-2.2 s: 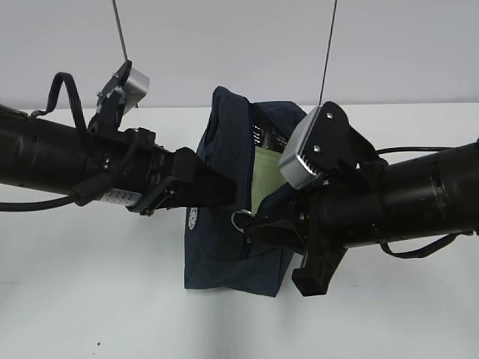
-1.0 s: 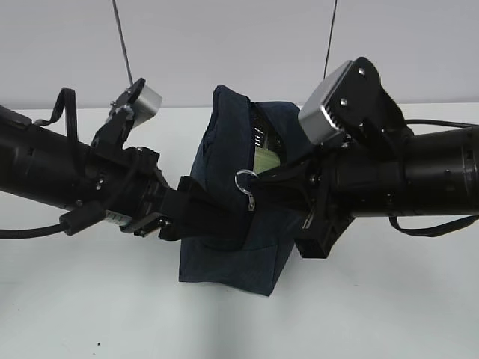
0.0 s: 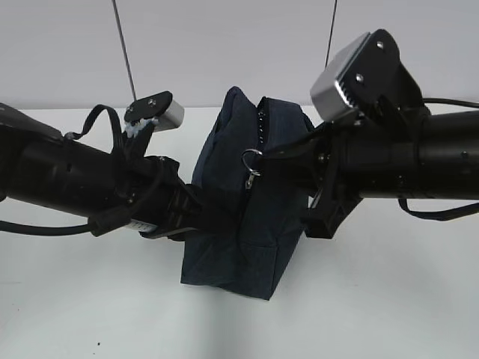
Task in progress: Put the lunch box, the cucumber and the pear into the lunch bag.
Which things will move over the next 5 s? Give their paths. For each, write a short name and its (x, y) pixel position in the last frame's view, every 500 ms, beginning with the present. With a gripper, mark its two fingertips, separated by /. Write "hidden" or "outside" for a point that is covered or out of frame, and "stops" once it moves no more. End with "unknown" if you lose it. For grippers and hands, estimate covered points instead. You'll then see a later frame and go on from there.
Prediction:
robot's left gripper: (230, 225)/(231, 225) (229, 229)/(230, 229) (227, 234)/(228, 234) (227, 232)/(228, 232) (216, 228)/(240, 230) (213, 211)/(240, 213) (218, 210)/(232, 211) (224, 212)/(227, 213) (227, 215)/(229, 215) (223, 214)/(239, 215) (204, 185)/(226, 183)
robot's right gripper: (260, 166)/(260, 166) (257, 143)/(257, 143) (252, 132)/(252, 132) (236, 134)/(237, 133) (236, 145)/(236, 144) (245, 143)/(245, 143) (255, 137)/(256, 136) (260, 133)/(261, 133) (260, 125)/(260, 125) (262, 125)/(263, 124) (264, 123)/(264, 123)

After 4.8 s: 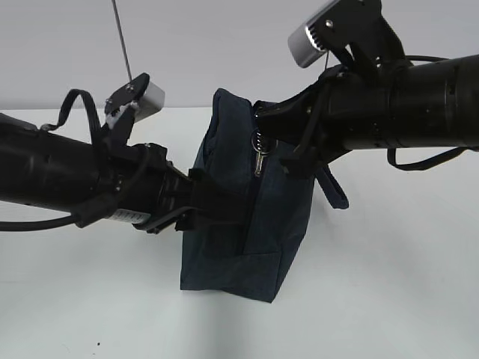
robot's left gripper: (220, 210)/(242, 210) (199, 168)/(221, 162) (207, 170)/(223, 165) (220, 168)/(220, 168) (228, 169)/(228, 169) (229, 167)/(230, 166) (227, 165)/(230, 164) (217, 184)/(241, 184) (226, 204)/(257, 221) (208, 188)/(222, 194) (215, 191)/(216, 192)
robot's right gripper: (263, 124)/(263, 123) (262, 119)/(262, 119) (258, 117)/(259, 117) (257, 116)/(258, 116) (264, 114)/(264, 113) (269, 106)/(269, 106) (263, 100)/(263, 100) (265, 109)/(265, 109) (264, 109)/(264, 108) (263, 109)/(264, 108) (256, 103)/(257, 103)

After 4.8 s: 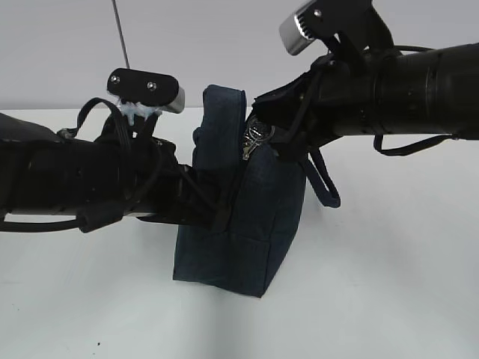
robot's left gripper: (211, 189)/(219, 193) (215, 191)/(216, 192) (215, 191)/(215, 191) (218, 193)/(218, 194) (221, 196)/(222, 196) (223, 198)/(224, 198) (226, 196)/(226, 196) (218, 184)/(241, 197) (172, 116)/(211, 127) (201, 90)/(238, 94) (217, 85)/(248, 82)
robot's right gripper: (260, 109)/(260, 109) (252, 100)/(253, 100) (254, 90)/(254, 90) (282, 71)/(282, 71) (281, 55)/(281, 54) (276, 59)/(276, 58) (278, 61)/(279, 61) (276, 61)/(276, 61) (282, 63)/(282, 63) (281, 77)/(287, 74) (304, 76)/(314, 59)

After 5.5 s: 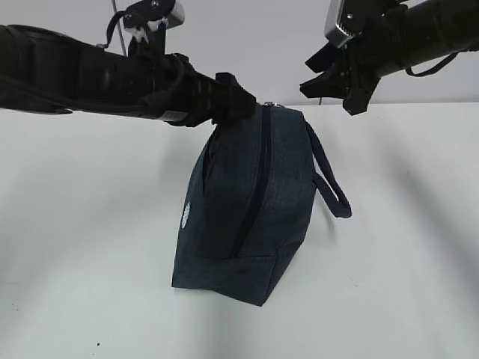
robot's left gripper: (223, 107)/(252, 105) (235, 109)/(252, 108) (246, 112)/(249, 112) (249, 111)/(252, 110) stops
robot's right gripper: (303, 91)/(308, 69) (279, 87)/(283, 62) (281, 91)/(285, 69) (279, 102)/(281, 81) (280, 112)/(283, 92) (283, 116)/(284, 97) (289, 116)/(287, 97) (283, 123)/(281, 103) (278, 130)/(276, 112) (274, 127)/(274, 114) (267, 122)/(267, 120)

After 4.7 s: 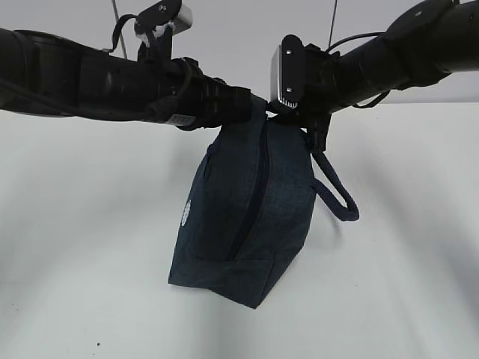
dark blue lunch bag: (249, 201) (248, 199) (242, 193) (237, 187) (233, 186) (249, 182) (267, 162) (269, 156) (260, 165) (251, 173) (249, 176)
robot's left gripper: (249, 110)/(251, 109) (249, 109)/(252, 109) (252, 103)/(254, 103) (247, 88)/(249, 87) (252, 86)/(254, 86) (262, 81)/(264, 81) (269, 77)/(271, 76) (273, 65)/(274, 64) (262, 74)/(263, 74) (238, 91)/(260, 84) (187, 55)/(215, 54)
robot's right gripper: (269, 126)/(268, 113) (268, 115)/(268, 115) (269, 118)/(270, 117) (275, 108)/(275, 108) (267, 121)/(267, 120) (295, 108)/(295, 108) (313, 90)/(313, 90) (327, 92)/(327, 92) (320, 98)/(322, 95) (321, 112)/(333, 105) (356, 110)/(373, 105)

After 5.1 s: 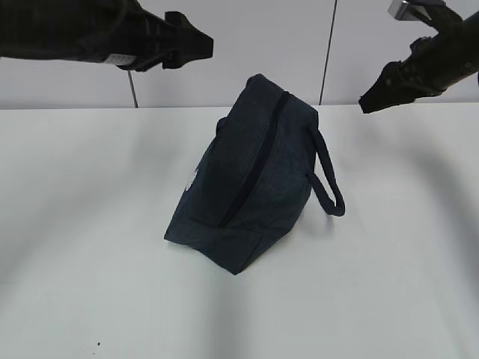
robot's left gripper: (179, 47)/(208, 46) (141, 46)/(172, 51) (39, 75)/(76, 82) outside outside stops
robot's right gripper: (363, 106)/(381, 101) (404, 74)/(428, 71) (473, 9)/outside outside stops

